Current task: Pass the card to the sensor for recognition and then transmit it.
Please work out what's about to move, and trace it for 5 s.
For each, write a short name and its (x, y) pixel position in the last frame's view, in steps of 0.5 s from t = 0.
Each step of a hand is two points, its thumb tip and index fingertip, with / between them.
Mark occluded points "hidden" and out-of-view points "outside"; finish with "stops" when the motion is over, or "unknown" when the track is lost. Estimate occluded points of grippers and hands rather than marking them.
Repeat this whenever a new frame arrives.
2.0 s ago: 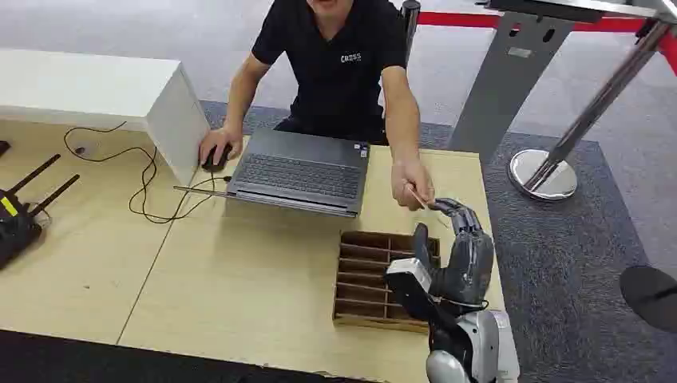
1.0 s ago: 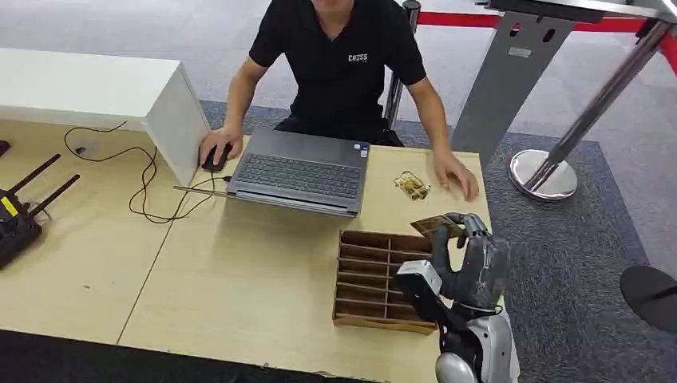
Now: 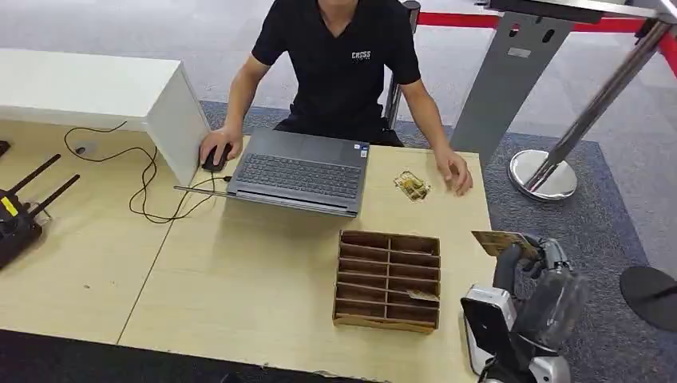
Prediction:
gold card: (506, 244) (511, 249) (513, 254) (517, 259) (523, 271) (505, 282) (499, 295) (500, 307) (505, 316) (501, 319) (499, 319)
human hand on the left: (230, 158)/(216, 163) (230, 158)/(216, 163) (230, 158)/(216, 163) (229, 158)/(216, 163) (228, 158)/(215, 163) (227, 159)/(213, 164) (226, 160)/(213, 165) (226, 160)/(213, 164) (226, 160)/(213, 164) (236, 143)/(223, 150) (257, 130)/(234, 146)
human hand on the right: (449, 178)/(457, 190) (446, 188)/(459, 198) (444, 196)/(461, 206) (446, 195)/(460, 204) (447, 191)/(462, 201) (447, 187)/(461, 196) (429, 161)/(449, 175) (412, 151)/(435, 164) (415, 153)/(444, 168) (363, 147)/(387, 178) (342, 139)/(362, 183)
robot hand: (515, 248)/(518, 236) (519, 251)/(524, 241) (519, 254)/(526, 245) (521, 260)/(528, 251) (523, 271)/(530, 262) (505, 281)/(510, 272) (497, 295)/(504, 285) (497, 307)/(504, 297) (501, 316)/(509, 307) stops

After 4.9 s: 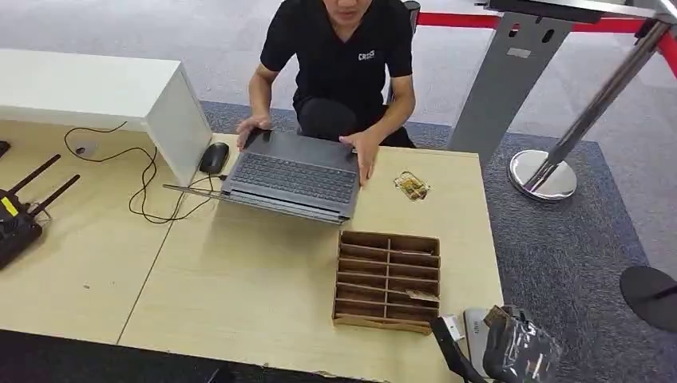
gold card: (499, 320) (499, 318) (503, 285) (488, 259) (444, 241) (418, 231) hidden hidden hidden hidden (448, 170)
gold patterned card: (413, 186) (413, 186) (413, 186) (413, 186) (413, 186) (412, 185) (411, 184) (411, 182) (420, 179) (436, 175) (448, 171)
human hand on the left: (264, 128)/(240, 147) (230, 137)/(208, 143) (230, 151)/(210, 156) (230, 160)/(211, 164) stops
human hand on the right: (341, 139)/(363, 183) (347, 140)/(361, 181) (411, 172)/(433, 197) (439, 198)/(466, 210) (412, 215)/(443, 216) (397, 220)/(426, 216) (399, 207)/(422, 209) (402, 194)/(417, 202) (411, 183)/(423, 193) (425, 174)/(436, 183) (436, 168)/(446, 176)
robot hand: (498, 321)/(506, 310) (497, 318)/(506, 309) (502, 286)/(510, 277) (488, 260)/(495, 250) (445, 244)/(452, 233) (417, 238)/(431, 220) (413, 247)/(443, 213) (408, 256)/(454, 206) (413, 263)/(469, 211) (424, 269)/(484, 225) (431, 274)/(494, 234)

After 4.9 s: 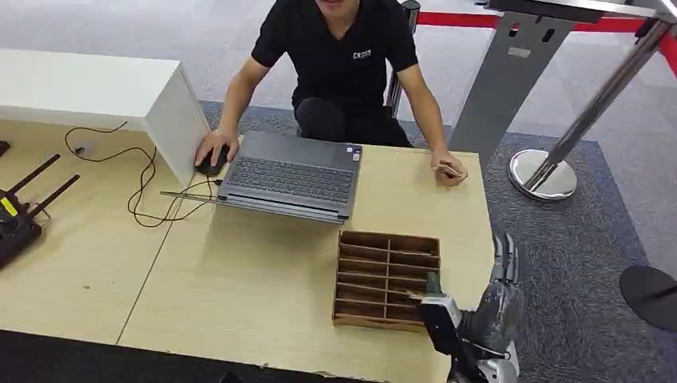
robot hand: (433, 274)/(497, 236) (423, 272)/(480, 228) (413, 269)/(463, 220) (403, 267)/(445, 213) (404, 266)/(444, 212) (402, 268)/(439, 213) (397, 272)/(429, 217) (393, 272)/(422, 216) stops

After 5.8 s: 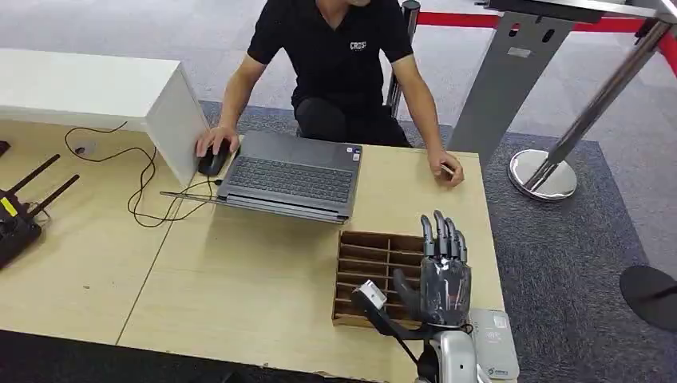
gold card: (446, 170) (437, 171) (427, 172) stops
gold patterned card: (446, 171) (436, 172) (426, 173) stops
human hand on the left: (232, 151)/(215, 153) (280, 128)/(277, 127) (329, 105)/(340, 101) (344, 101)/(358, 107) (351, 123)/(362, 136) outside outside outside outside outside outside
human hand on the right: (437, 173)/(451, 181) (411, 160)/(425, 166) (385, 146)/(399, 151) (371, 122)/(382, 127) (369, 96)/(377, 103) outside outside outside outside outside outside
robot hand: (398, 272)/(424, 217) (396, 272)/(421, 216) (394, 272)/(418, 216) (395, 269)/(414, 220) (401, 260)/(410, 236) (400, 264)/(414, 234) (395, 272)/(418, 217) (396, 271)/(420, 217) (398, 270)/(422, 216) stops

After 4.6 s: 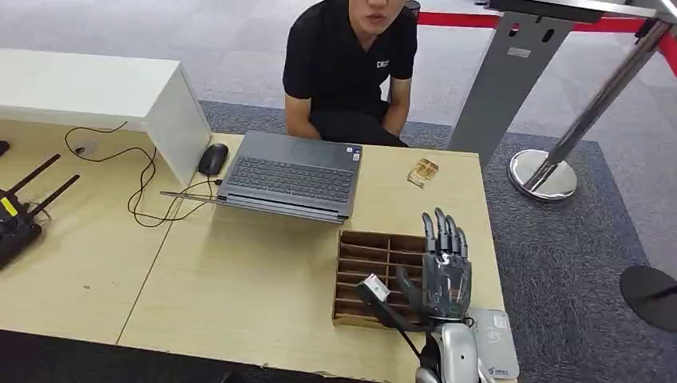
thin metallic card: (414, 253) (414, 253) (414, 253) (414, 253) (414, 253) (414, 253) (415, 253) (423, 251) (437, 243) (451, 239) (444, 235)
robot hand: (401, 269)/(425, 214) (402, 269)/(426, 215) (404, 266)/(427, 215) (407, 263)/(428, 216) (408, 263)/(426, 221) (411, 262)/(424, 230) (420, 258)/(425, 249) (423, 255)/(428, 247) (439, 247)/(442, 238) (451, 244)/(451, 236) (444, 241)/(443, 233)

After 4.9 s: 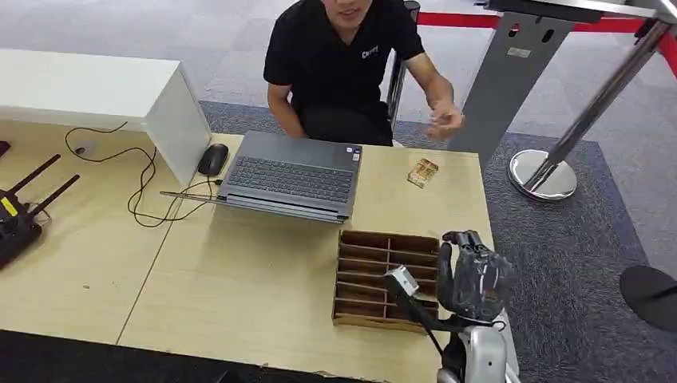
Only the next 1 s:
thin metallic card: (446, 237) (435, 227) (434, 218)
human hand on the right: (446, 115)/(434, 123) (464, 141)/(469, 171) (460, 163)/(467, 199)
robot hand: (446, 243)/(445, 235) (437, 233)/(435, 225) (435, 223)/(434, 215)

